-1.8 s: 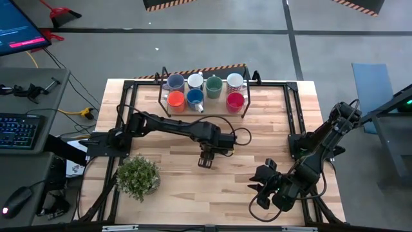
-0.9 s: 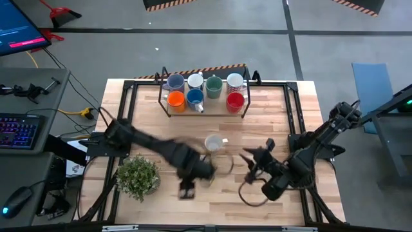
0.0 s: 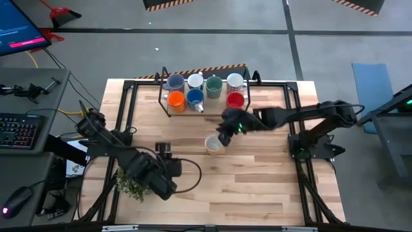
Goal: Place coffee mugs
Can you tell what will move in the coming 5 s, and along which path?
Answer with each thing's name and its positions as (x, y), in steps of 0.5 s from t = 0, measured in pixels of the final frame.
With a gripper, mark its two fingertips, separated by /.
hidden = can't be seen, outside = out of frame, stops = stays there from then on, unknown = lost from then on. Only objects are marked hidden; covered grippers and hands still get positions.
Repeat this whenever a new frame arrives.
beige and white mug: (215, 144) (215, 144) (215, 144) (215, 144) (215, 144) (215, 144) (216, 135) (217, 108) (217, 106) (217, 106) (213, 108)
robot's left gripper: (173, 161)/(173, 170) (173, 158)/(174, 166) (171, 158)/(171, 167) (170, 159)/(171, 167) (171, 159)/(172, 168) (171, 159)/(172, 167) (172, 159)/(172, 167) (165, 145)/(163, 154) (157, 126)/(156, 134) (152, 121)/(152, 129) (147, 118)/(145, 126)
robot's right gripper: (216, 130)/(218, 126) (215, 130)/(217, 126) (212, 139)/(214, 135) (213, 138)/(214, 134) (214, 141)/(215, 137) (215, 139)/(215, 138) (216, 133)/(216, 133) (217, 106)/(217, 106) (223, 99)/(223, 99) (222, 102)/(222, 102) (219, 105)/(219, 105)

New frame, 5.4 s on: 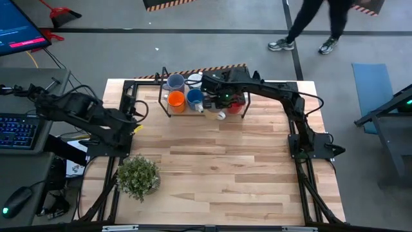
robot's right gripper: (220, 108)/(220, 108) (221, 115)/(221, 115) (222, 111)/(222, 111) (219, 109)/(219, 109) (220, 105)/(220, 105) (220, 103)/(220, 103) (221, 102)/(221, 102) (220, 102)/(220, 102) stops

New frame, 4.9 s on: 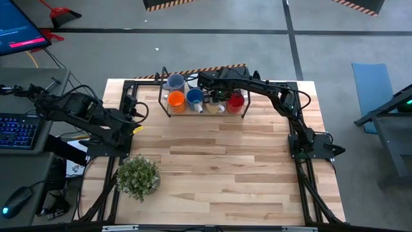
robot's right gripper: (219, 100)/(222, 100) (218, 94)/(221, 93) (214, 97)/(217, 97) (210, 98)/(211, 98) (214, 101)/(214, 101) (218, 101)/(218, 101) (218, 100)/(218, 100) (215, 99)/(215, 99) (213, 100)/(213, 100) (216, 100)/(216, 100) (217, 99)/(218, 98)

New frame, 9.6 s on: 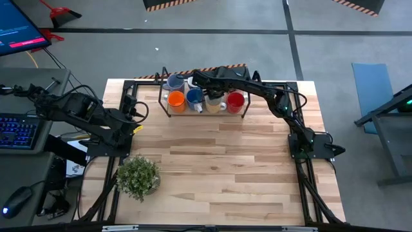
robot's right gripper: (214, 96)/(214, 96) (213, 101)/(213, 101) (213, 132)/(213, 132) (215, 157)/(215, 156) (237, 152)/(237, 152) (255, 148)/(255, 148) (259, 140)/(259, 140) (257, 135)/(257, 135) stops

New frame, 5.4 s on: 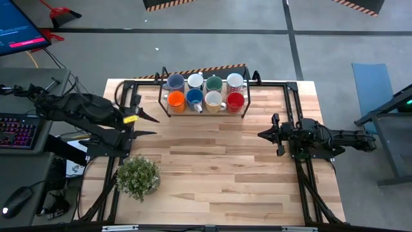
robot's left gripper: (159, 121)/(157, 131) (169, 131)/(167, 141) (160, 126)/(158, 134) (158, 127)/(156, 133) (161, 130)/(160, 137) stops

